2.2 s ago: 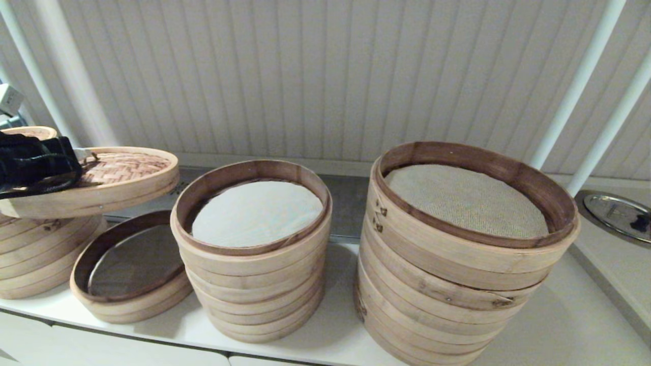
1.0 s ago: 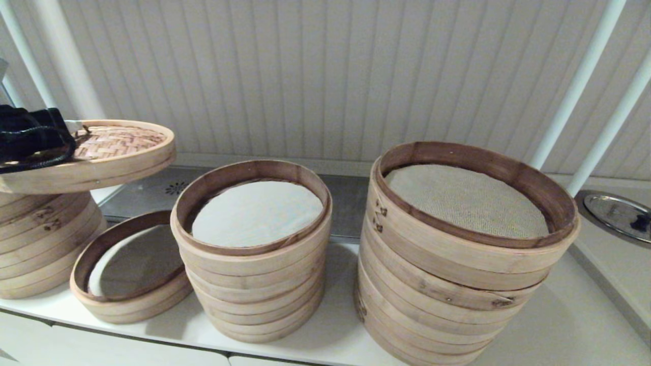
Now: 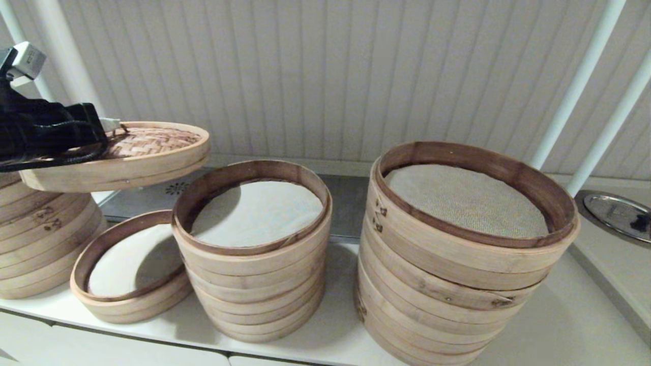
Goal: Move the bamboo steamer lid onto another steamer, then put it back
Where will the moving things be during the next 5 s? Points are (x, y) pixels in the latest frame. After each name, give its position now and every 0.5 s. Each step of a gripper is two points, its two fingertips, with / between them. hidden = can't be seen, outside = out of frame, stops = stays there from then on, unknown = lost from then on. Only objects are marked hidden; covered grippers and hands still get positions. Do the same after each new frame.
woven bamboo steamer lid: (115, 156) (136, 156) (156, 156) (178, 156) (206, 158) (232, 164) (247, 168) (252, 178) (249, 186) (247, 190) (248, 192)
robot's left gripper: (117, 123)/(118, 122) (138, 117)/(139, 117) (159, 119)/(160, 119) (181, 119)/(182, 119) (207, 120)/(209, 119) (238, 127)/(239, 127) (250, 133)/(251, 132) (255, 143)/(256, 143) (247, 151)/(249, 150) (244, 155)/(245, 155) (243, 155)/(245, 155)

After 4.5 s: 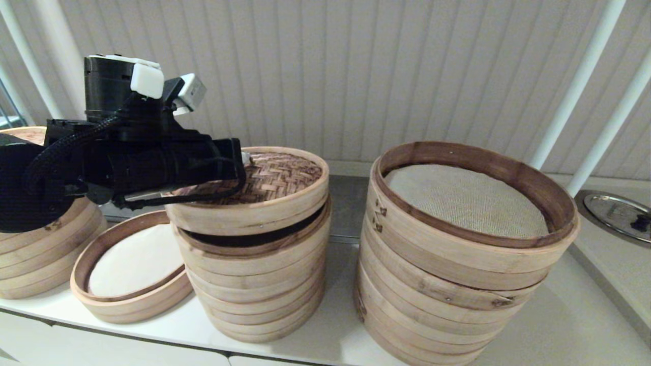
robot's left gripper: (244, 155)/(245, 155) (243, 154)/(245, 154) (248, 160)/(249, 160) (250, 168)/(251, 167) (248, 162)/(249, 162) (246, 158)/(247, 158) (234, 152)/(235, 152) (226, 164)/(245, 166) (220, 154)/(261, 159) (231, 157)/(269, 162) (251, 162)/(253, 163)

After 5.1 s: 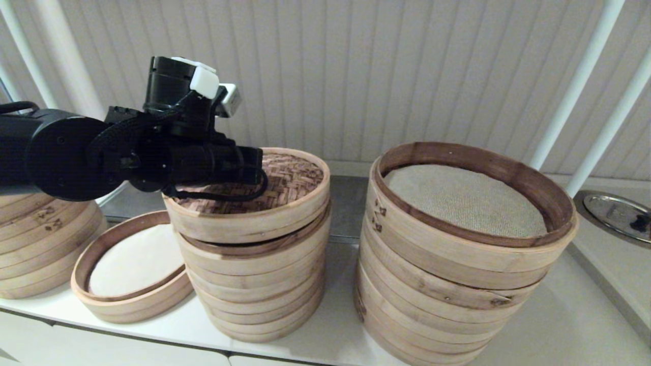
robot's left gripper: (251, 163)/(252, 163) (250, 161)/(251, 161) (252, 158)/(253, 158) (253, 160)/(255, 161) (250, 164)/(252, 164) (250, 167)/(252, 167) (237, 159)/(265, 162) (194, 135)/(244, 139) (66, 143)/(118, 145) outside/(1, 251) outside

